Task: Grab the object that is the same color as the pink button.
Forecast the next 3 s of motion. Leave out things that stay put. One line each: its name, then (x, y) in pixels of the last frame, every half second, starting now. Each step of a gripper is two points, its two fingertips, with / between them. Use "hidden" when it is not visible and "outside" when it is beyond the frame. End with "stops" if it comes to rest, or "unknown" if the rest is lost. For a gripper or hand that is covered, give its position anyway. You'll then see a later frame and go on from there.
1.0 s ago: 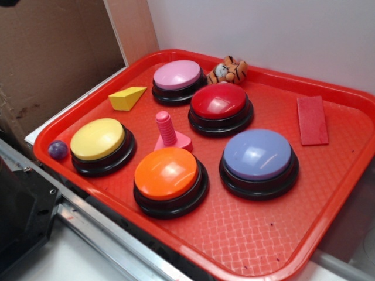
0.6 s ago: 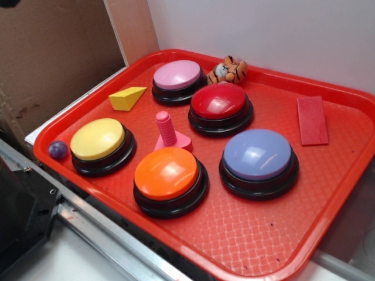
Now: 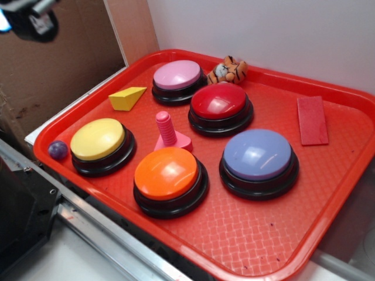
pink toy screw: (172, 136) (172, 136) (172, 136) (172, 136) (171, 137) (170, 135) (166, 98)
robot's right gripper: (14, 30)/(49, 35) (103, 72)/(145, 74) (144, 101)/(187, 103) (151, 119)/(192, 123) (166, 124)/(192, 127) (165, 125)/(185, 127) (163, 86)/(184, 85)

